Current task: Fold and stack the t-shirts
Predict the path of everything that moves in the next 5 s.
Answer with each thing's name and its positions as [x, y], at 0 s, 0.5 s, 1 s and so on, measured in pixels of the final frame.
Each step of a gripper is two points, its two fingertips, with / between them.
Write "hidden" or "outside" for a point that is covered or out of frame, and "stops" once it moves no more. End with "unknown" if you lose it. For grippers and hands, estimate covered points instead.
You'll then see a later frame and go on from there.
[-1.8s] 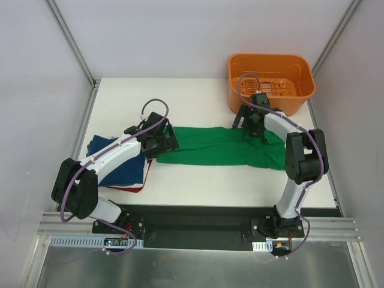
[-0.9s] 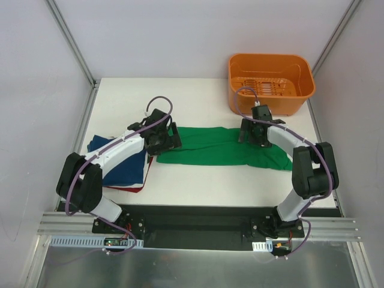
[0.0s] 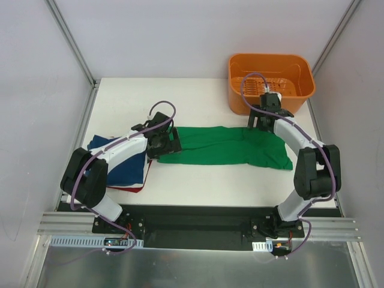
green t-shirt: [224, 146] [224, 146] [219, 162] [205, 166] [191, 159] [191, 159] [195, 156] [201, 151] stops
robot's left gripper: [160, 157]/[180, 152] [176, 149]/[194, 145] [176, 177]/[195, 174] [179, 203]/[199, 205] [173, 194]/[193, 194] [167, 199]/[187, 199] [173, 200]/[191, 199] [190, 200]/[207, 199] [179, 192]/[197, 192] [152, 190]/[171, 185] [149, 192]/[168, 186]
robot's right gripper: [253, 126]/[273, 129] [245, 150]/[264, 156] [243, 147]/[261, 152] [213, 143]/[231, 142] [197, 125]/[213, 121] [202, 145]/[220, 141] [194, 154]/[210, 152] [202, 137]/[219, 135] [208, 151]/[225, 150] [200, 185]/[216, 181] [193, 195]/[210, 190]

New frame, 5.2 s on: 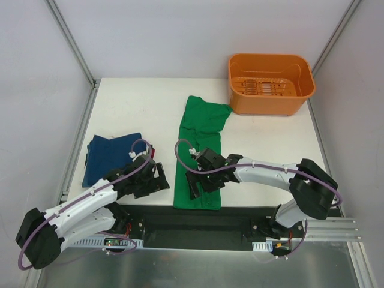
green t-shirt: [201, 151] [201, 152] [200, 152] [200, 152] [200, 152] [201, 153] [202, 150] [203, 142] [203, 139] stops
robot's left gripper: [149, 192]/[168, 186] [149, 194]/[168, 187] [153, 200]/[172, 194] [163, 207]/[174, 205] [173, 205]/[174, 205] [175, 209]/[175, 209] [183, 187]/[183, 187] [183, 154]/[184, 154] [183, 142]/[183, 142] [177, 144]/[194, 140] [164, 170]/[181, 165]
robot's right gripper: [191, 198]/[208, 192] [176, 207]/[192, 198] [196, 201]/[215, 192] [210, 206]/[227, 203] [211, 211]/[216, 210] [215, 219]/[215, 219] [217, 197]/[217, 197] [222, 162]/[222, 162] [223, 148]/[223, 148] [214, 145]/[233, 147] [217, 167]/[235, 168]

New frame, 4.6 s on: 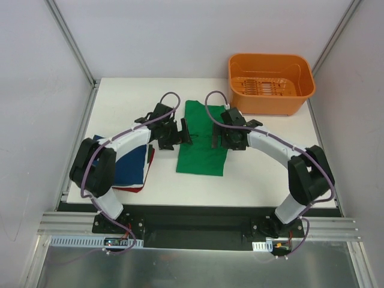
green t-shirt: [203, 139] [203, 139] [203, 139] [203, 139] [203, 143] [202, 153] [201, 164] [203, 164] [205, 161] stops
robot's left gripper: [174, 148]/[192, 143] [162, 174]/[180, 168] [173, 171]/[180, 168] [178, 170]/[178, 170] [178, 173]/[179, 173] [174, 173]/[175, 173] [172, 156]/[173, 156] [175, 146]/[175, 146] [182, 132]/[182, 132] [173, 133]/[191, 129] [160, 140]/[179, 136]
robot's right gripper: [213, 147]/[233, 148] [219, 169]/[237, 170] [217, 170]/[234, 172] [215, 174]/[231, 175] [215, 178]/[215, 178] [220, 194]/[220, 194] [221, 176]/[221, 176] [227, 163]/[227, 163] [229, 154]/[229, 154] [223, 146]/[236, 153] [226, 147]/[242, 149]

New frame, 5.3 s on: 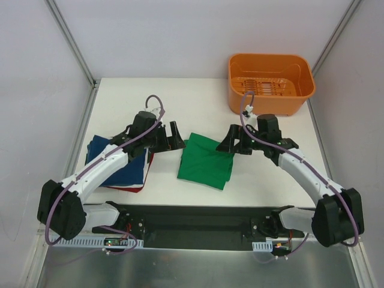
green t-shirt: [206, 161] [206, 161] [211, 159] [211, 159] [213, 164] [180, 166] [145, 160] [129, 152] [128, 150] [122, 153] [118, 155]
robot's left gripper: [168, 148]/[186, 145] [181, 163]/[198, 161] [183, 164]/[200, 162] [184, 156]/[200, 154] [198, 160]/[199, 160] [162, 161]/[163, 161] [129, 149]/[130, 149] [115, 140]/[116, 140] [115, 138]/[116, 138] [97, 148]/[98, 147] [81, 148]/[103, 144]
robot's right gripper: [217, 149]/[230, 150] [206, 146]/[219, 150] [210, 146]/[226, 148] [225, 147]/[241, 145] [236, 157]/[253, 156] [243, 164]/[263, 165] [248, 164]/[268, 165] [251, 163]/[271, 165] stops

